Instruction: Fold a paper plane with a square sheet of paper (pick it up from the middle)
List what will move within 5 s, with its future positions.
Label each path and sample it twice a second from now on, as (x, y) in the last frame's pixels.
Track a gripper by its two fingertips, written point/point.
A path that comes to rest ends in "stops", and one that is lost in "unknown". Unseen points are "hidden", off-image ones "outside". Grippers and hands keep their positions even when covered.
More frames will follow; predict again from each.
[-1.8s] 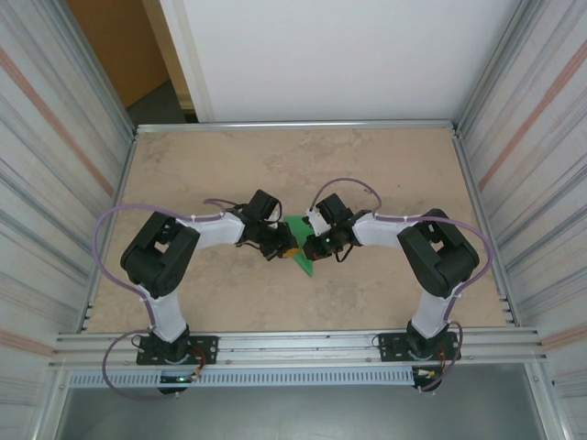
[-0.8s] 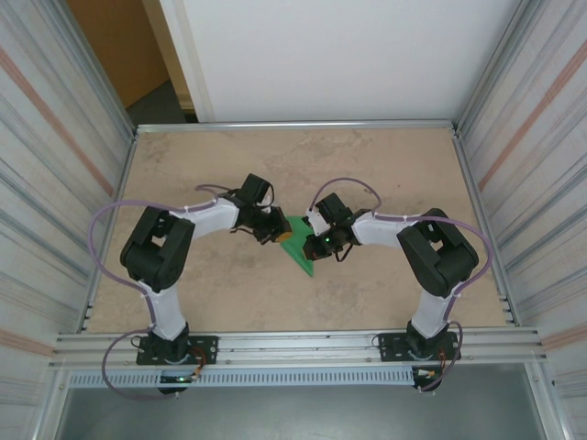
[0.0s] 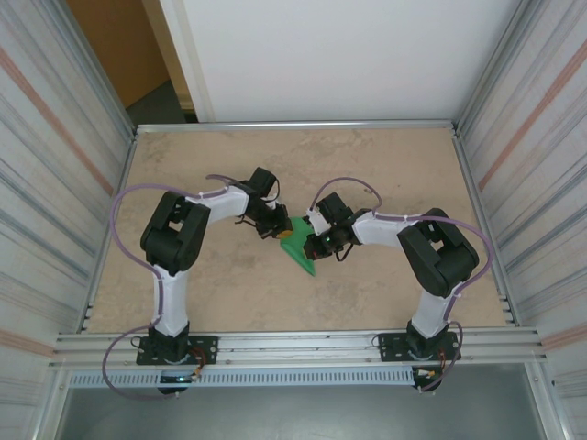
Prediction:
robot's left gripper: (290, 235)/(292, 234) (290, 235)/(292, 234) (290, 228)/(294, 226) (297, 247)/(299, 246) (297, 250)/(299, 249) stops
robot's right gripper: (306, 254)/(306, 254) (306, 253)/(306, 253) (307, 254)/(307, 254) (307, 253)/(307, 253) (307, 254)/(307, 254) (307, 254)/(307, 254) (304, 253)/(309, 252) (310, 239)/(316, 239) (303, 258)/(303, 258) (302, 263)/(302, 263) (302, 265)/(302, 265)

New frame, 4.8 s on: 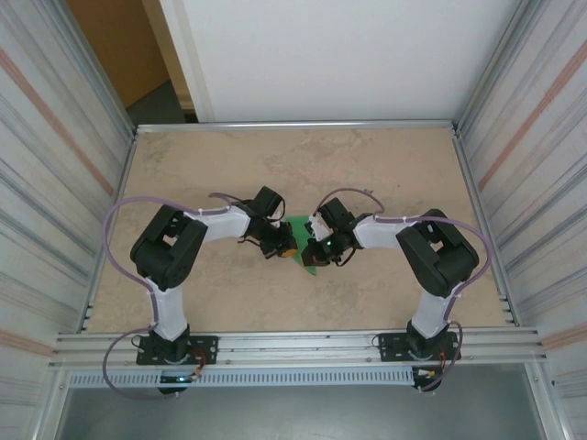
robot's left gripper: (296, 253)/(296, 253) (296, 253)/(296, 253) (296, 253)/(296, 253) (296, 253)/(297, 253) (297, 253)/(297, 253) (298, 252)/(298, 251) (304, 247)/(304, 247) (308, 257)/(308, 257) (300, 253)/(300, 253) (282, 238)/(282, 238) (279, 234)/(285, 231)
robot's right gripper: (302, 264)/(302, 264) (304, 266)/(304, 266) (311, 271)/(311, 271) (317, 275)/(317, 275) (314, 259)/(314, 259) (310, 269)/(310, 269) (311, 268)/(311, 268) (311, 268)/(311, 268) (312, 269)/(312, 269) (315, 266)/(315, 266) (308, 246)/(312, 246)

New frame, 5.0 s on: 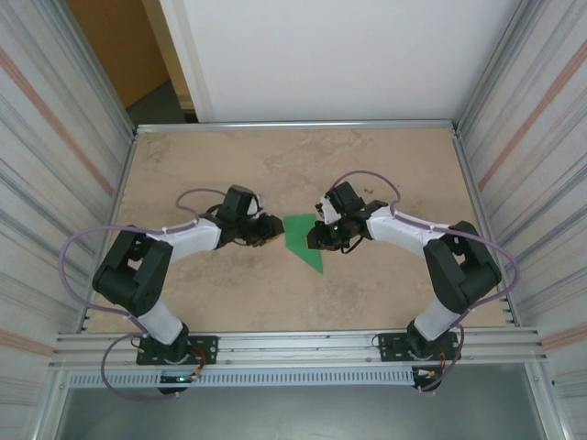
robot's left gripper: (279, 235)/(285, 231) (286, 248)/(292, 243) (288, 248)/(294, 244) (294, 242)/(299, 237) (295, 241)/(299, 237) (297, 241)/(298, 241) (294, 231)/(295, 231) stops
robot's right gripper: (309, 246)/(312, 246) (314, 248)/(317, 249) (314, 249)/(317, 250) (314, 249)/(317, 250) (314, 249)/(317, 249) (312, 245)/(319, 246) (313, 229)/(324, 226) (300, 243)/(310, 237) stops

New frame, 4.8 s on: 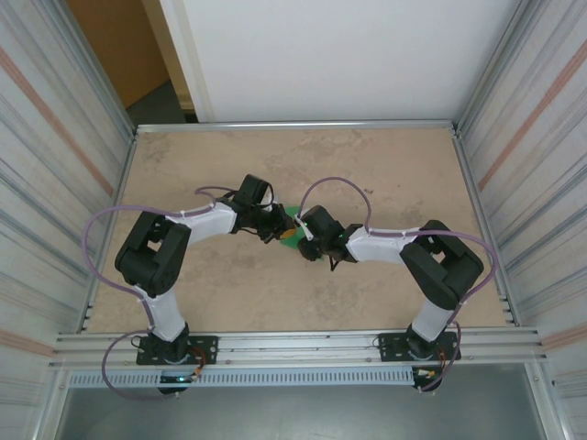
robot's left gripper: (295, 232)/(296, 231) (280, 228)/(287, 221) (265, 236)/(273, 227) (275, 240)/(283, 232) (288, 240)/(296, 233) (289, 243)/(298, 236) (291, 244)/(303, 236) (291, 244)/(303, 236) (291, 244)/(304, 236) (291, 238)/(304, 230) (293, 239)/(304, 232)
robot's right gripper: (304, 245)/(311, 240) (304, 246)/(306, 244) (302, 250)/(305, 249) (303, 250)/(305, 249) (306, 250)/(308, 250) (305, 250)/(307, 250) (306, 247)/(311, 247) (307, 250)/(312, 249) stops

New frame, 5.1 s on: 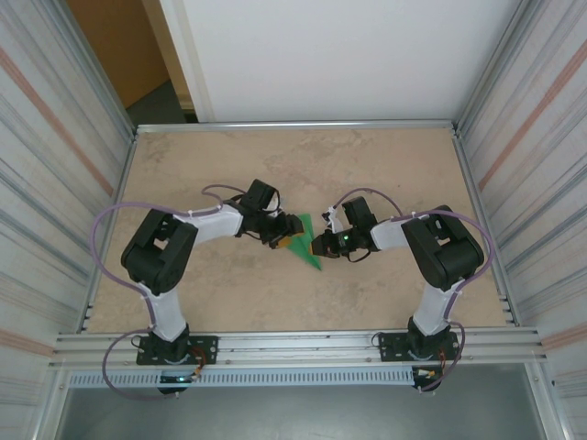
robot's left gripper: (292, 242)/(303, 234) (290, 244)/(306, 237) (288, 246)/(306, 239) (289, 246)/(306, 239) (292, 229)/(306, 223) (304, 231)/(310, 227) (306, 234)/(311, 231) stops
robot's right gripper: (309, 251)/(311, 252) (309, 250)/(313, 251) (311, 251)/(314, 252) (312, 253)/(313, 253) (311, 252)/(313, 253) (311, 252)/(313, 253) (311, 252)/(313, 253) (312, 251)/(316, 253) (315, 256)/(319, 258) (315, 262)/(317, 263) (315, 262)/(318, 263)

